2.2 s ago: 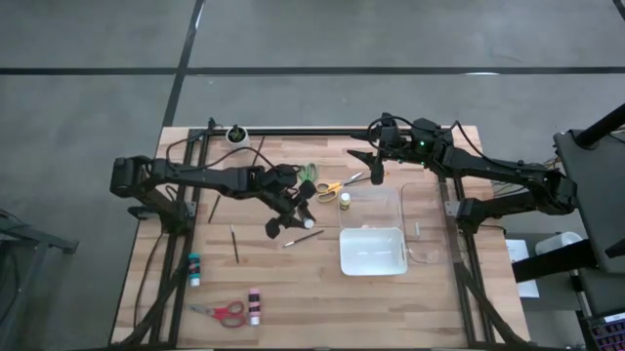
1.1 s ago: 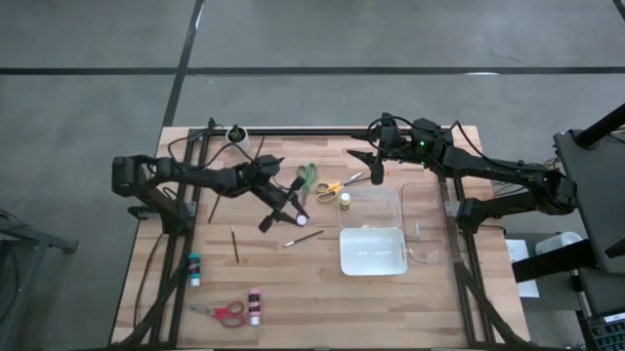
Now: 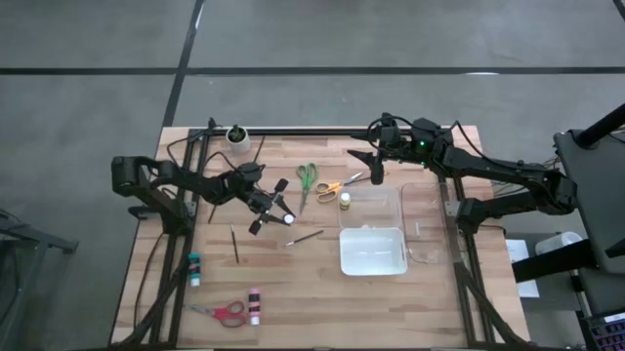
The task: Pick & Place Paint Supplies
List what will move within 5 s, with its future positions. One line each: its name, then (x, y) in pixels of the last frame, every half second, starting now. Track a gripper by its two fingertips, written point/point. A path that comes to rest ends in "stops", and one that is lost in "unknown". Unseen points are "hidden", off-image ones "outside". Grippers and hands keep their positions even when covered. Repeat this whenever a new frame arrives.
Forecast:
robot's left gripper: (291, 225)/(295, 218) (287, 224)/(291, 217) (288, 222)/(291, 215) (288, 220)/(291, 213) (287, 219)/(290, 212) (287, 219)/(291, 209) (288, 219)/(291, 208) (296, 207)/(299, 195) (285, 196)/(289, 185) (284, 187)/(290, 186) (281, 181)/(286, 188)

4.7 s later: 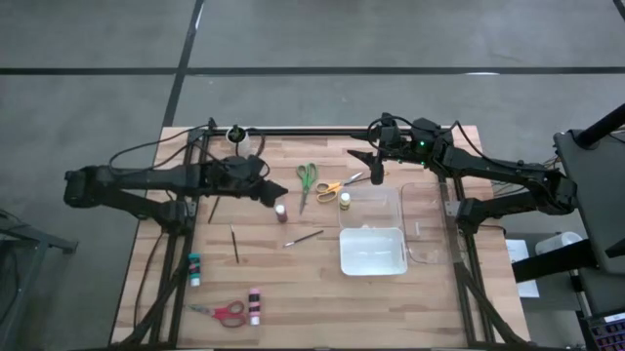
robot's left gripper: (282, 187)/(288, 191) (282, 185)/(287, 193) (287, 195)/(290, 206) (282, 203)/(285, 213) (280, 204)/(284, 214) (280, 201)/(285, 216) (282, 205)/(287, 220) (280, 199)/(285, 215) stops

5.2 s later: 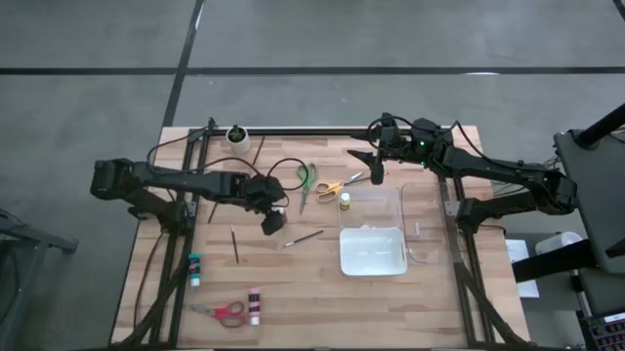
maroon paint bottle with white cap: (281, 214) (281, 214) (281, 214) (288, 211) (314, 185) (334, 182) (352, 190) (358, 195) (361, 196) (360, 199) (358, 203)
robot's left gripper: (278, 201)/(283, 216) (279, 201)/(284, 215) (280, 205)/(282, 211) (288, 201)/(290, 207) (313, 173)/(315, 180) (329, 174)/(332, 181) (350, 182)/(352, 189) (356, 186)/(358, 193) (358, 187)/(360, 194) (360, 191)/(362, 198) (358, 195)/(360, 202)

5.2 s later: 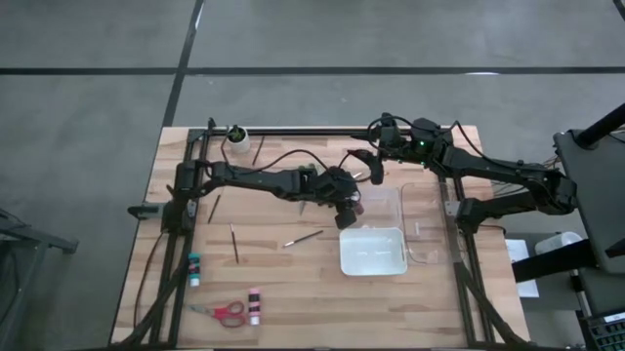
maroon paint bottle with white cap: (356, 205) (353, 208) (351, 210) (348, 214) (345, 218) stops
robot's left gripper: (355, 197)/(357, 203) (350, 201)/(352, 207) (354, 199)/(356, 205) (345, 208)/(347, 214) (343, 210)/(345, 216) (343, 205)/(348, 219) (332, 200)/(337, 215) (290, 225)/(302, 234) (275, 274)/(289, 277) (267, 323)/(279, 320) (248, 329)/(261, 326)

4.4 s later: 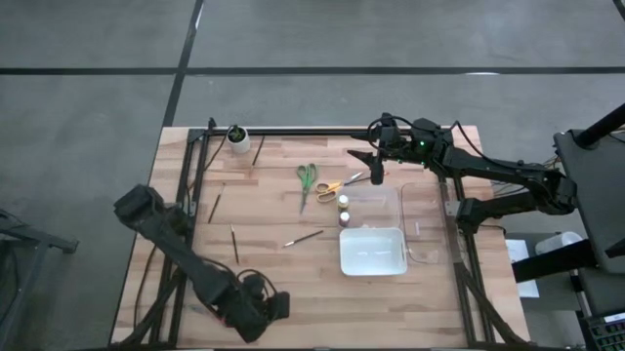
robot's left gripper: (269, 318)/(281, 317) (252, 331)/(265, 328) (243, 313)/(256, 311) (249, 306)/(261, 305) (254, 308)/(266, 308) (256, 307)/(264, 307) (262, 297)/(270, 296) (286, 244)/(294, 244) (295, 216)/(302, 217) (291, 216)/(298, 217) (309, 218)/(316, 219)

